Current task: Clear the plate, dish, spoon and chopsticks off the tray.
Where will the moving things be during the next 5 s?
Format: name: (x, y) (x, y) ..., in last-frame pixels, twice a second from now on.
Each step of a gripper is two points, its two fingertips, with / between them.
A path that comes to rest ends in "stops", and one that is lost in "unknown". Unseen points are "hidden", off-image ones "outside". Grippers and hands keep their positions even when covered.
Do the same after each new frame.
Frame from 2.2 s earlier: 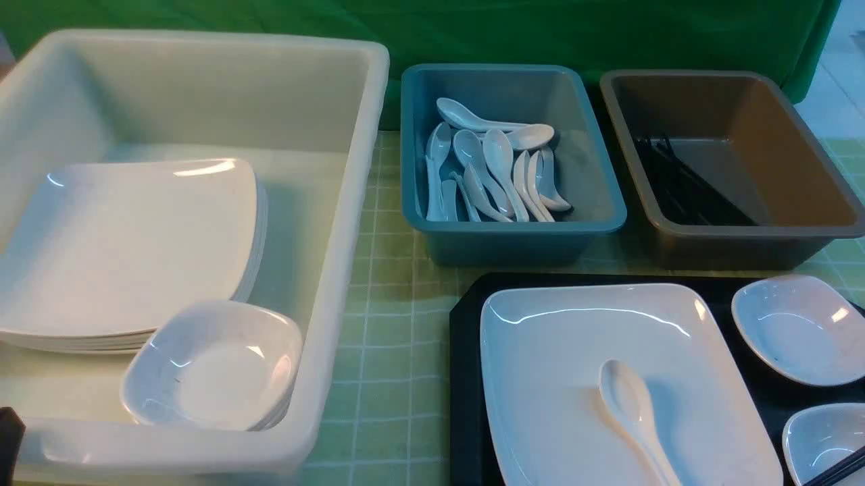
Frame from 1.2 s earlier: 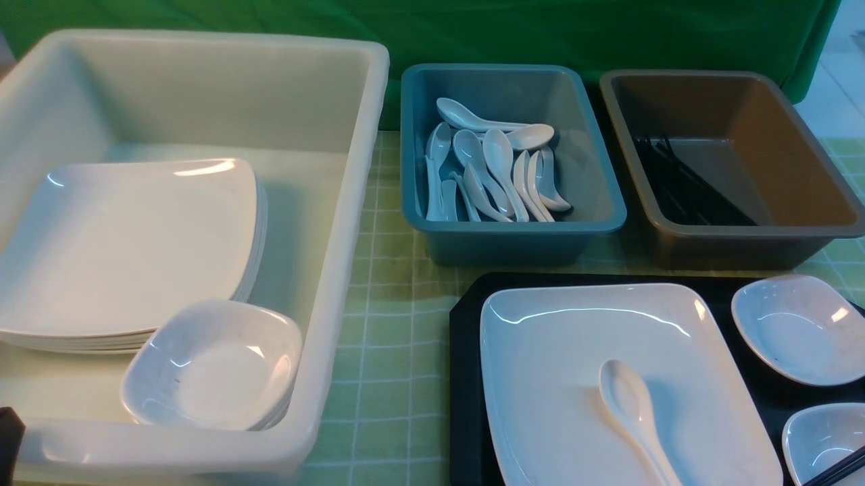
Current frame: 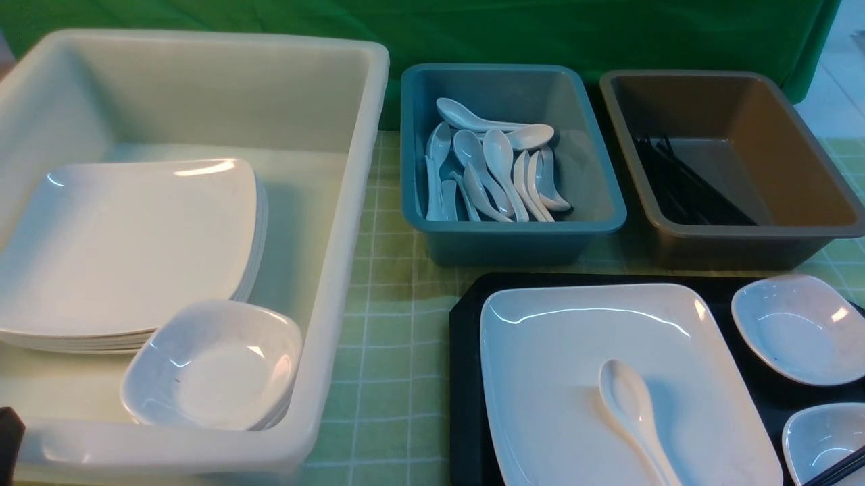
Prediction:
black chopsticks: (849, 463) (849, 463) (849, 463) (849, 463) (841, 460) (814, 450) (824, 459) hidden hidden hidden (682, 79)
robot's right gripper: outside outside outside outside (857, 460)/outside (844, 450)/outside (847, 456)/outside outside outside (775, 185)/(787, 186) (609, 46)/(619, 46)

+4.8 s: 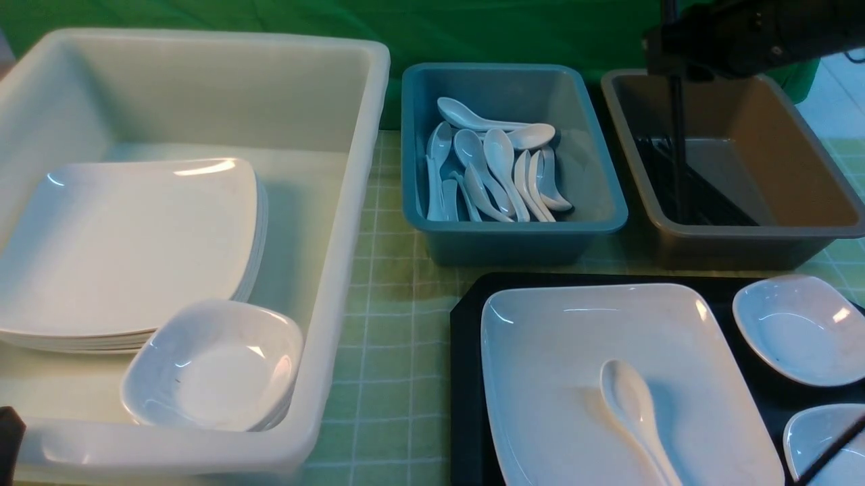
black chopsticks: (676, 105) (691, 40) (691, 81) (702, 186) stops
white soup spoon: (638, 421) (638, 421) (638, 421) (638, 421) (638, 421) (640, 422) (643, 424) (646, 425) (614, 267) (557, 74) (526, 130)
robot's right gripper: (636, 86)/(645, 86) outside (665, 72)/(682, 72) (665, 128)/(681, 128) (691, 226)/(693, 225) outside/(660, 469) outside/(697, 470) outside (618, 331)/(631, 324) (542, 130)/(555, 127) (510, 151)/(530, 147)

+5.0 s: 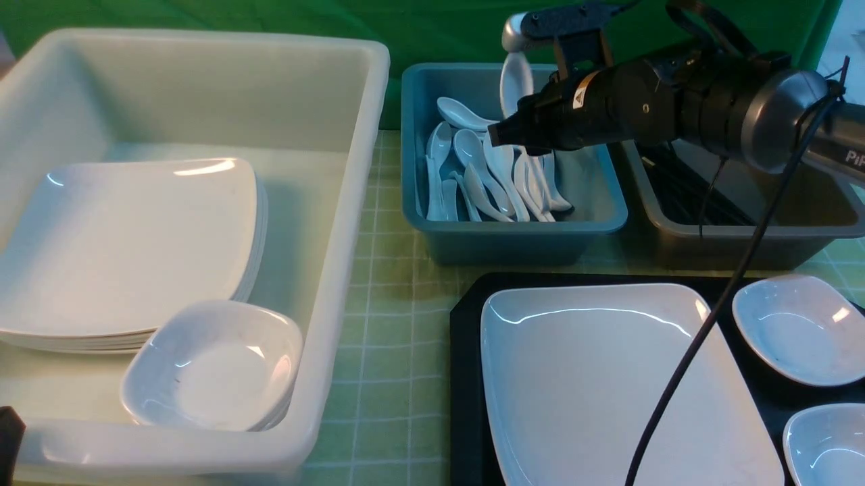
white soup spoon: (526, 130) (518, 144) (510, 158) (501, 171) stops
robot's right gripper: (510, 151)/(530, 147) (520, 128)/(555, 121) (655, 94)/(659, 92) (800, 157)/(804, 155) outside outside outside outside outside outside outside

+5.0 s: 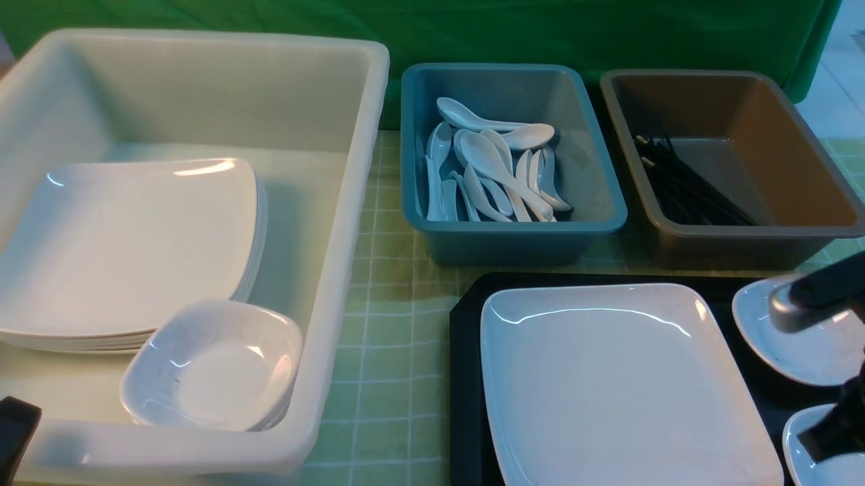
small white dish: (803, 329) (803, 329) (803, 329) (803, 332) (821, 330) (845, 328) (767, 244) (474, 174) (220, 257) (214, 309) (207, 362)
robot's left gripper: outside (3, 407)/(3, 407) (8, 410)/(8, 410) stops
robot's right gripper: outside (791, 394)/(818, 382) (773, 394)/(801, 376) (778, 402)/(802, 382) (791, 383)/(799, 376) (816, 369)/(820, 366) (838, 309)/(842, 307) (366, 242)/(370, 237) (230, 358)/(232, 353) (221, 401)/(223, 395) (211, 444)/(227, 395)

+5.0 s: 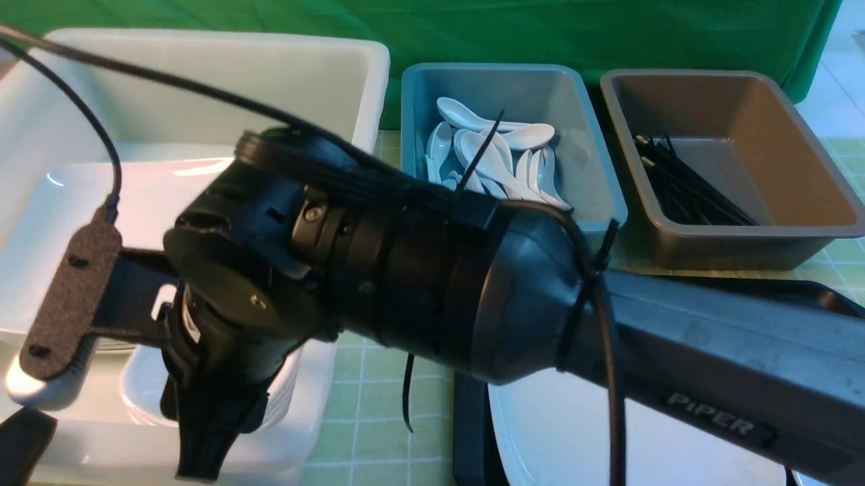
small white dish: (847, 459) (847, 459) (847, 459) (831, 439) (751, 339) (670, 240) (517, 237) (315, 300) (200, 354) (211, 356) (211, 356)
robot's left gripper: (10, 414)/(11, 412) (11, 414)/(11, 412) (11, 416)/(13, 411) (11, 416)/(13, 411) (11, 416)/(13, 410) (10, 416)/(12, 409) (3, 413)/(5, 405) outside outside outside (15, 411)/(17, 399)
robot's right gripper: (211, 444)/(227, 395) (348, 210)/(353, 199) (840, 454)/(864, 441) outside outside (809, 426)/(813, 424) (309, 329)/(312, 325) (204, 414)/(206, 409) (188, 440)/(207, 383) (216, 281)/(229, 248) outside

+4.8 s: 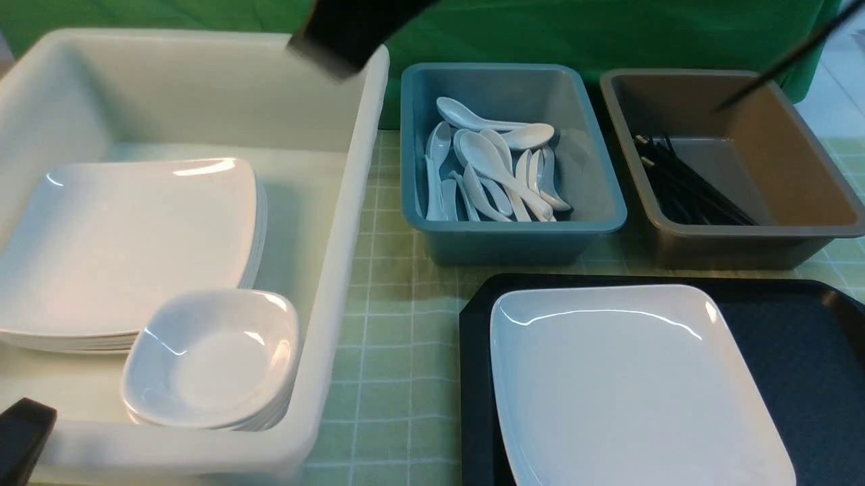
white square plate: (635, 398) (635, 398) (635, 398) (635, 398) (636, 397) (641, 394) (668, 385) (689, 384) (678, 372) (652, 349) (627, 326)
robot's left gripper: (4, 413)/(6, 401) (10, 350)/(10, 349) (272, 384)/(272, 384) outside outside (546, 473)/(589, 455) (569, 438)/(574, 435) (594, 405)/(596, 404) (574, 379)/(577, 378) (485, 317)/(488, 315) (488, 311)/(490, 310)
robot's right gripper: (345, 9)/(346, 7) outside outside outside outside outside outside outside outside outside outside

